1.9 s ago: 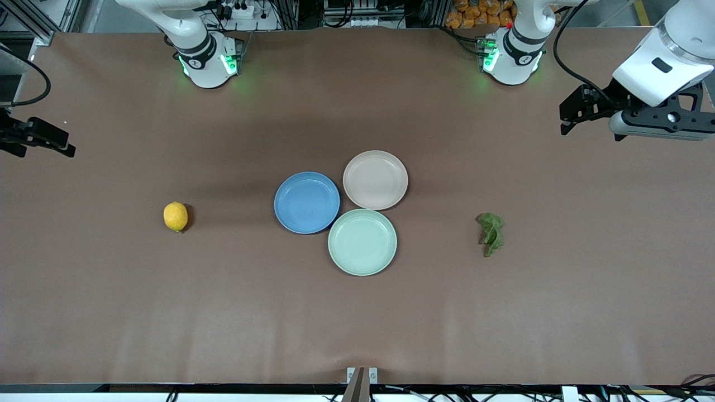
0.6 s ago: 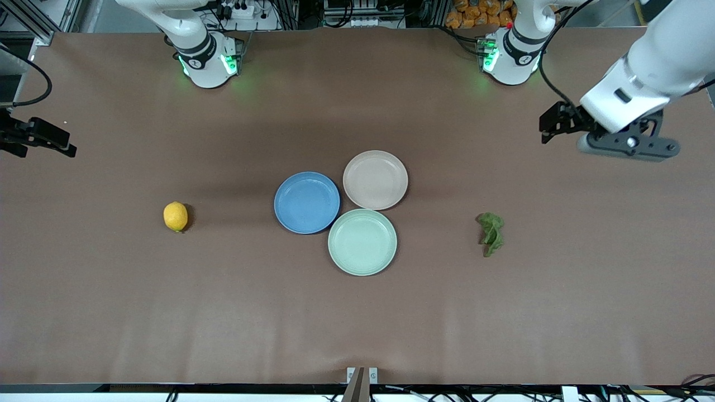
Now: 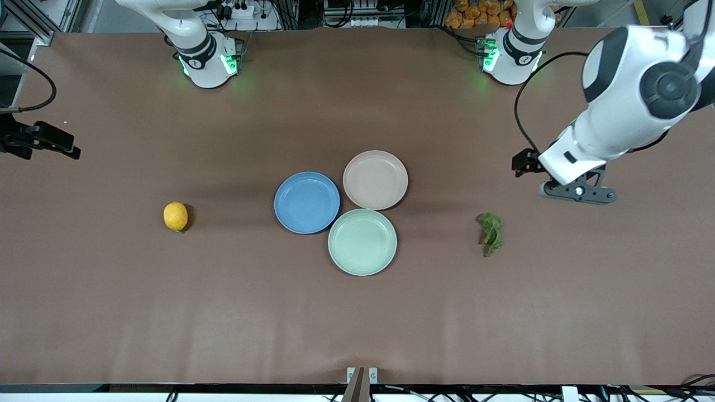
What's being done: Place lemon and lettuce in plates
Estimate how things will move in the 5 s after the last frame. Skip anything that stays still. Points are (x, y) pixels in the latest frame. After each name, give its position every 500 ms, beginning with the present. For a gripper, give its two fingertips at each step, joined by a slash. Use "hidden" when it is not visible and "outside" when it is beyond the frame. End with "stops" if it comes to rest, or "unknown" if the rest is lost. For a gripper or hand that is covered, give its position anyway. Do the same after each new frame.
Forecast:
green lettuce leaf: (490, 233) (490, 233) (490, 233) (490, 233) (490, 233) (490, 233) (490, 233) (490, 233) (482, 227) (465, 218) (428, 199)
robot's left gripper: (518, 174)/(558, 179) (511, 185)/(548, 190) (503, 202)/(538, 207) (493, 216)/(525, 220) (485, 225)/(516, 229) (480, 229)/(509, 234) (481, 229)/(501, 232) (490, 231)/(492, 231) (487, 225)/(488, 225) (470, 209)/(472, 210) (433, 190)/(434, 190)
robot's right gripper: (34, 155)/(78, 155) (50, 160)/(92, 160) (74, 175)/(113, 175) (93, 192)/(129, 192) (114, 205)/(148, 205) (132, 211)/(163, 211) (144, 212)/(174, 212) (152, 213)/(181, 213) (156, 217)/(184, 217) (162, 219)/(189, 220) (168, 220)/(194, 221)

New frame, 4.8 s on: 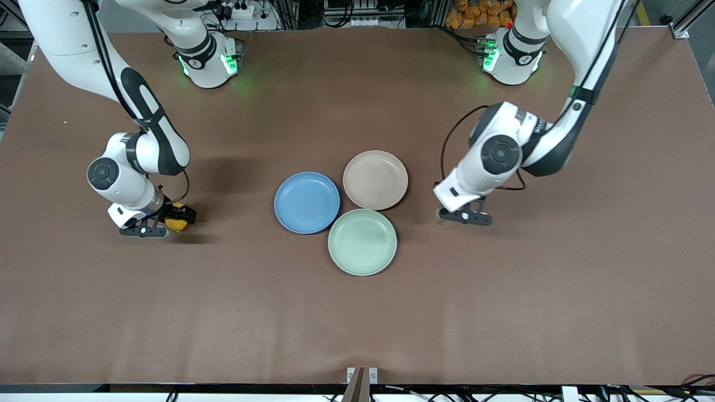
yellow lemon: (177, 217) (180, 217) (181, 217) (190, 219) (199, 222) (213, 224) (254, 216) (281, 207) (297, 204) (306, 204) (307, 204)
green lettuce leaf: (446, 209) (401, 184) hidden hidden hidden (383, 174) stops
robot's left gripper: (448, 198)/(449, 198) (409, 175)/(410, 175) (387, 172)/(388, 172) (377, 173)/(384, 173) (369, 178)/(395, 177) (398, 205)/(428, 200) (432, 221)/(464, 217) (465, 219)/(499, 216) (491, 202)/(525, 203) (514, 184)/(552, 185) (548, 173)/(591, 173)
robot's right gripper: (164, 220)/(191, 221) (173, 221)/(194, 222) (176, 220)/(193, 221) (180, 222)/(197, 222) (179, 223)/(197, 223) (207, 227)/(225, 226) (251, 219)/(269, 218) (276, 207)/(294, 206) (293, 204)/(310, 203) (299, 207)/(316, 206) (299, 207)/(319, 206)

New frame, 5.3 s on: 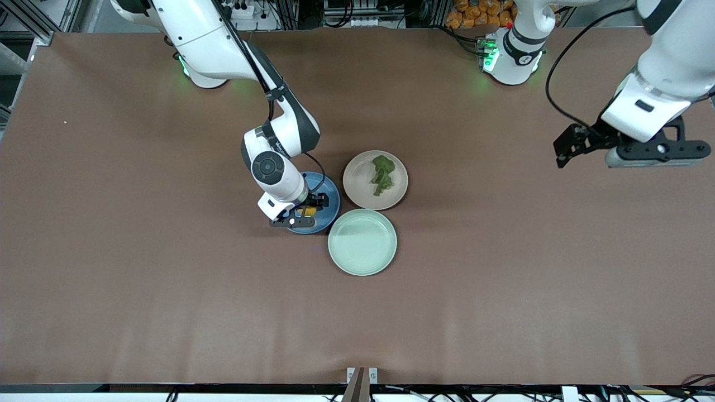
robot's left gripper: (560, 165)/(606, 164) (563, 141)/(611, 140) (566, 134)/(613, 134) (563, 133)/(610, 133) (563, 133)/(610, 133) (562, 133)/(610, 133) (556, 131)/(603, 132) stops
robot's right gripper: (297, 207)/(321, 206) (295, 208)/(322, 208) (287, 213)/(317, 214) (267, 223)/(297, 223) (236, 231)/(268, 229) (197, 234)/(231, 231) (159, 230)/(193, 229) (128, 215)/(163, 212) (109, 198)/(145, 196) (83, 183)/(123, 180) (57, 170)/(101, 167)

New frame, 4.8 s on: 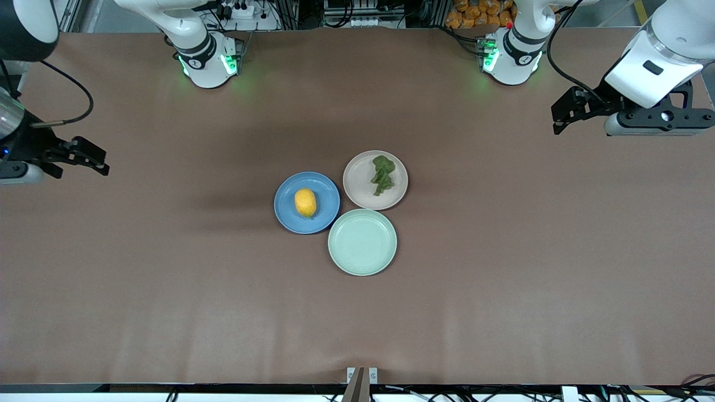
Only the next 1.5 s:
robot's right gripper: (65, 175)/(107, 172) (48, 163)/(94, 159) (40, 158)/(87, 155) (37, 152)/(83, 150)

